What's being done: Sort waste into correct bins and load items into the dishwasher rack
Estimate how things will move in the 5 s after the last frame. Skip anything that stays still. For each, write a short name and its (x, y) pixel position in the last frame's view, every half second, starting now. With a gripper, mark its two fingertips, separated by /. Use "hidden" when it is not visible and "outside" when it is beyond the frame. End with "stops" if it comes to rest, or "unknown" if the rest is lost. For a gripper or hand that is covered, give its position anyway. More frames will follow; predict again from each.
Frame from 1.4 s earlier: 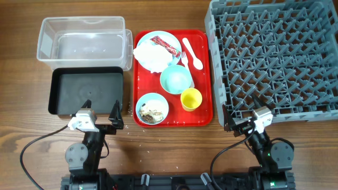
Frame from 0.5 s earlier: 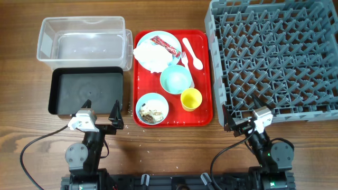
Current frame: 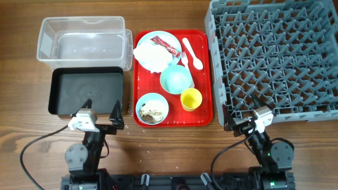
crumpled white napkin: (153, 56) (153, 56) (153, 56) (149, 56) (126, 51) (103, 46) (84, 51) (87, 51) (90, 52) stops
red wrapper: (165, 46) (165, 46) (165, 46) (160, 45) (136, 40) (111, 35) (91, 41) (93, 42) stops
light blue bowl: (152, 109) (152, 109) (152, 109) (152, 109) (152, 109) (152, 109) (152, 109) (152, 109) (152, 109) (148, 110) (136, 102)
rice and food scraps: (152, 112) (152, 112) (152, 112) (152, 112) (152, 112) (152, 112) (152, 112) (152, 112) (152, 112) (148, 113) (138, 105)
robot's left gripper: (91, 99)/(117, 100) (93, 94)/(121, 99) (107, 29)/(135, 33) (153, 43)/(172, 43) (154, 50)/(159, 48) (139, 27)/(139, 27) (77, 47)/(85, 39) (92, 32)/(109, 23) (150, 88)/(166, 86) (163, 110)/(164, 110) (158, 100)/(158, 100)
robot's right gripper: (224, 105)/(250, 94) (227, 102)/(255, 90) (231, 72)/(261, 61) (217, 75)/(240, 70) stops

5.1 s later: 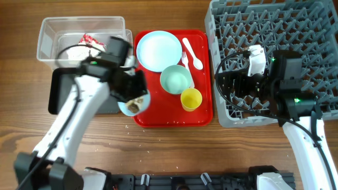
light blue bowl: (134, 100) (117, 86) (100, 72) (110, 75) (126, 81) (142, 88) (153, 101) stops
rice and food scraps: (135, 102) (114, 98) (93, 94) (89, 93) stops
yellow cup: (191, 99) (191, 99) (191, 99) (191, 99) (191, 99) (191, 99) (191, 99) (191, 99) (195, 81) (199, 63) (227, 75)
robot's left gripper: (147, 93)/(147, 93) (102, 77)/(102, 77) (88, 63)/(88, 63) (87, 62)/(86, 62) (89, 65)/(89, 65) (150, 84)/(150, 84) (161, 97)/(176, 97) (182, 96)/(185, 97) (175, 60)/(175, 60) (184, 64)/(184, 64) (157, 63)/(165, 59)
robot's right gripper: (216, 76)/(238, 71) (215, 76)/(238, 72) (215, 76)/(238, 72) (215, 76)/(238, 72) (215, 77)/(238, 73) (215, 77)/(238, 73) (215, 77)/(238, 74) (215, 77)/(238, 74) (202, 69)/(213, 52) (195, 67)/(197, 57) (237, 69)/(248, 75)

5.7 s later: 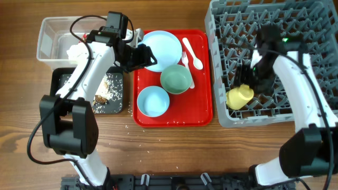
light blue bowl: (153, 101) (153, 101) (153, 101) (153, 101) (153, 101) (153, 101) (160, 94) (172, 80) (228, 49) (250, 50) (246, 49)
mint green bowl: (176, 79) (176, 79) (188, 67) hidden hidden (230, 26) (226, 31) stops
robot's left gripper: (145, 66)/(157, 63) (88, 54)/(108, 41) stops
robot's right gripper: (235, 87)/(254, 92) (186, 76)/(195, 77) (189, 80)/(189, 80) (255, 5)/(255, 5) (250, 7)/(251, 7) (230, 23)/(240, 16) (167, 54)/(188, 49) (170, 100)/(170, 100) (268, 50)/(268, 50) (262, 49)/(262, 49) (231, 67)/(250, 54)

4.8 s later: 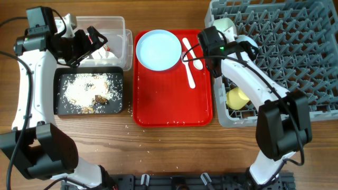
light blue bowl: (246, 49) hidden hidden (231, 69) stops
light blue plate: (158, 50) (158, 50) (159, 52) (160, 54) (245, 15) (270, 28) (260, 34) stops
white plastic fork: (189, 70) (189, 70) (189, 70) (189, 70) (189, 70) (189, 70) (199, 71) (224, 74) (249, 76) hidden hidden
robot's right gripper: (246, 56)/(256, 51) (206, 57)/(232, 44) (173, 59)/(184, 65) (180, 70)/(180, 70) (307, 22)/(308, 22) (264, 28)/(292, 28) (173, 57)/(190, 59) (183, 70)/(183, 70) (249, 55)/(250, 56) (223, 31)/(239, 36) (187, 45)/(195, 44)

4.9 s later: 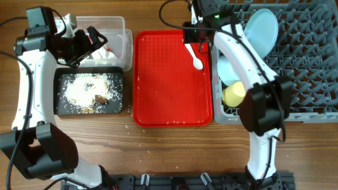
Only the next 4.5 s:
white plastic spoon: (193, 54) (192, 56) (209, 45) (276, 86) (279, 91) (277, 92) stops
robot's left gripper: (88, 54)/(107, 41) (88, 54)/(107, 41) (88, 54)/(107, 41) (88, 54)/(107, 41) (88, 54)/(107, 41) (88, 54)/(107, 41) (88, 54)/(107, 41) (78, 43)/(107, 42) (92, 96)/(119, 100) (93, 99)/(120, 102)
robot's right gripper: (185, 36)/(197, 35) (192, 55)/(193, 55) (197, 41)/(199, 41) (267, 64)/(277, 72) (267, 73)/(298, 85) (233, 97)/(259, 93) stops

